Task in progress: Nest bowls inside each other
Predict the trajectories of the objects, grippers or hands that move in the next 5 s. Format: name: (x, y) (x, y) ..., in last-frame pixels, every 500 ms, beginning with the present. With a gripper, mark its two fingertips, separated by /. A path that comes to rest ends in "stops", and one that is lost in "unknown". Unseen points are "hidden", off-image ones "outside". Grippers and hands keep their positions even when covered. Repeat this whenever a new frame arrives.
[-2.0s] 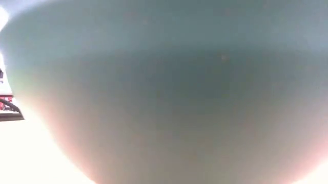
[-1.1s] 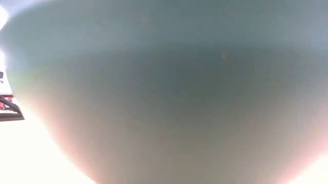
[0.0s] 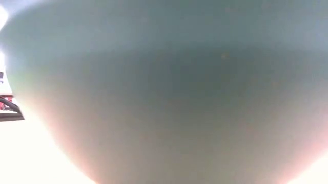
grey-green ribbed bowl: (187, 87) (187, 87) (187, 87) (187, 87) (189, 86) (203, 81) (179, 50) (115, 18) (112, 39) (108, 63) (105, 87)
right gripper: outside outside outside outside outside outside outside (137, 29)/(142, 32) (127, 47)/(131, 50) (125, 57)/(130, 61) (123, 68)/(130, 73)
left gripper: outside outside outside outside outside outside (68, 5)/(72, 2) outside (72, 5)/(76, 2) (66, 5)/(70, 2) (60, 5)/(65, 3)

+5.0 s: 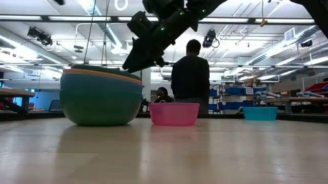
right gripper: (123, 68)/(130, 73) (143, 25)/(149, 32) outside outside outside outside outside outside outside outside outside
left gripper: (60, 5)/(65, 3) (17, 8)/(19, 4) (5, 12)/(10, 7) outside outside outside outside outside outside outside outside

